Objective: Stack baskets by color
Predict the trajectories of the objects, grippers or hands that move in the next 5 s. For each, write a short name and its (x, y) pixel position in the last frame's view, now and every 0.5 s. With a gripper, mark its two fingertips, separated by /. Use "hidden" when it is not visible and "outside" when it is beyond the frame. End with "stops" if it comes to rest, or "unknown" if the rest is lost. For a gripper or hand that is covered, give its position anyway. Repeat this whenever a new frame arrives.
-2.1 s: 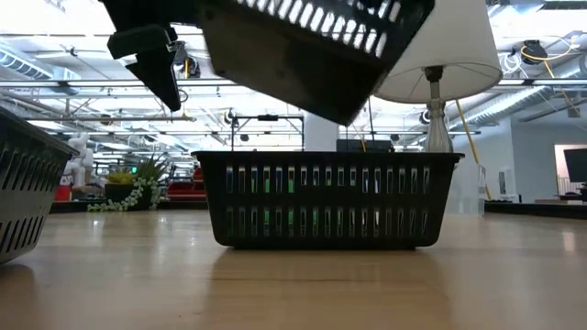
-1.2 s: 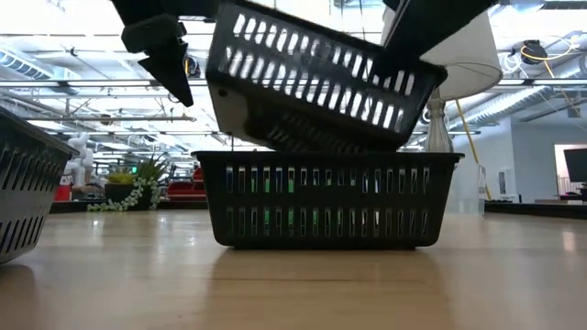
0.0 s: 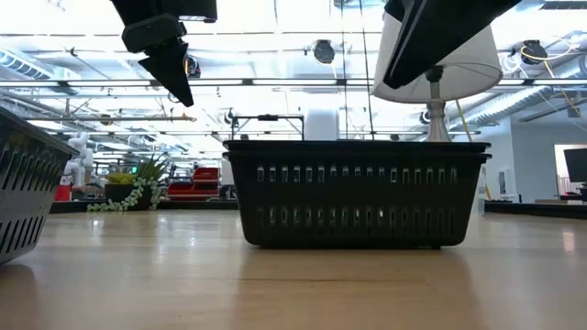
black slotted basket: (356, 189) (356, 189) (354, 189) (343, 189) (327, 190) stops
black slotted basket: (355, 200) (355, 200) (353, 200) (342, 200) (326, 200) stops
robot's left gripper: (192, 104)/(193, 106) (192, 104)/(192, 106) (193, 104)/(193, 106) (193, 104)/(193, 106) (196, 102)/(196, 104) (212, 104)/(213, 106) (224, 165)/(224, 167) (235, 176)/(235, 176) (240, 183)/(240, 183) (215, 190)/(215, 190) (213, 136)/(212, 136)
robot's right gripper: (385, 74)/(381, 78) (437, 72)/(429, 76) (480, 169)/(479, 169) (428, 190)/(428, 190) (424, 184)/(424, 184) (379, 161)/(379, 161) (370, 197)/(370, 197) (360, 199)/(360, 199) (356, 198)/(356, 198) (382, 172)/(382, 172) (439, 138)/(438, 137)

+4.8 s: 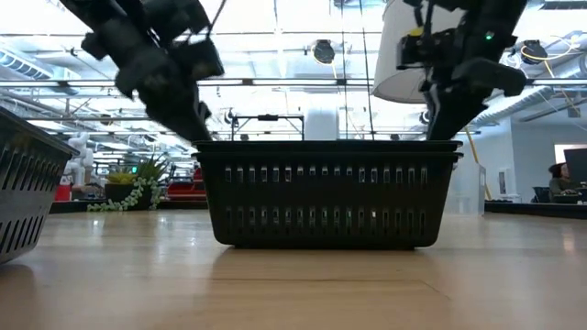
clear plastic bin: (435, 189) (435, 189) (435, 189) (438, 189) (435, 181) (405, 134) (365, 80) (316, 72) (289, 86) (292, 120) (295, 139)
robot's left gripper: (217, 152)/(216, 151) (209, 132)/(209, 131) (209, 132)/(208, 131) (210, 131)/(209, 131) (211, 131)/(210, 130) stops
robot's right gripper: (426, 146)/(426, 146) (449, 143)/(446, 142) (449, 148)/(446, 147) (479, 183)/(473, 179) (476, 176)/(476, 176) (446, 119)/(445, 120) (416, 70)/(416, 70) (362, 65)/(362, 65) (336, 91)/(336, 91) (333, 116)/(333, 116) (338, 135)/(337, 135)

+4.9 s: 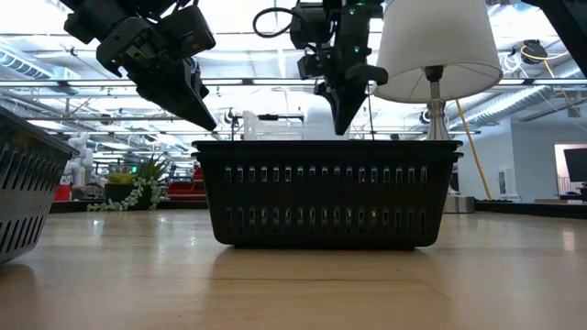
robot's left gripper: (215, 128)/(214, 128) (215, 128)/(214, 128) (213, 130)/(212, 130) (189, 135)/(187, 135) (20, 139)/(16, 138) outside outside outside outside outside outside
robot's right gripper: (339, 131)/(339, 131) (339, 143)/(339, 143) (335, 136)/(331, 134) (340, 79)/(336, 82) (412, 31)/(400, 44) (432, 49)/(416, 61) (432, 50)/(416, 61) (433, 50)/(416, 61) (433, 51)/(417, 62) (433, 51)/(417, 62) (436, 58)/(420, 68)

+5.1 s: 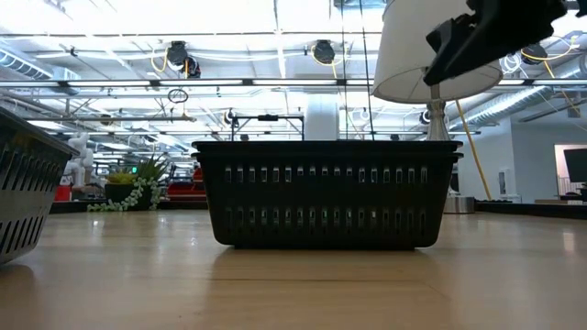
green slotted basket: hidden hidden hidden hidden hidden (139, 82) (239, 85) (301, 105) (308, 127) (299, 130) (299, 143)
robot's left gripper: outside outside outside outside outside (113, 46)/(113, 46) (236, 38)/(235, 38) (307, 82)/(307, 82) (308, 101)/(308, 101) (306, 110)/(306, 110) (301, 118)/(301, 120)
robot's right gripper: (439, 67)/(422, 76) (440, 70)/(423, 78) (439, 68)/(422, 77) (439, 68)/(422, 77) (439, 68)/(422, 77) (440, 69)/(423, 77) (451, 51)/(437, 62) (455, 44)/(442, 55) stops

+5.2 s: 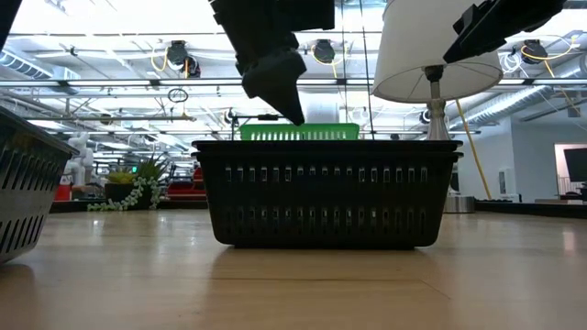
black slotted basket: (26, 183) (26, 183) (26, 183) (26, 183) (26, 183) (26, 183) (26, 183) (26, 183) (31, 185) (32, 176) (84, 26)
robot's left gripper: (300, 118)/(302, 122) (298, 112)/(302, 117) (300, 127)/(301, 127) (291, 89)/(292, 89) outside outside outside outside outside outside outside
robot's right gripper: (456, 41)/(443, 53) (434, 54)/(423, 62) (432, 57)/(421, 65) (431, 55)/(420, 64) (383, 7)/(373, 30) outside outside outside outside outside outside

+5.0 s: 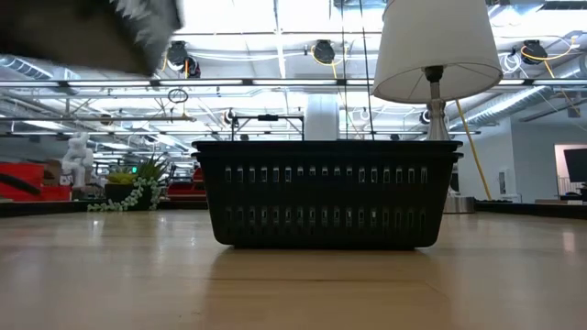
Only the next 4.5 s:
black slotted basket: (84, 26) (234, 11) (260, 7) (280, 15) (322, 30) (336, 59) (331, 77) (325, 88) (323, 105) (316, 120)
robot's right gripper: outside outside outside outside outside (327, 49)/(327, 50) (324, 50)/(324, 51) (315, 72)/(315, 72) (316, 94)/(316, 94) (306, 113)/(306, 114)

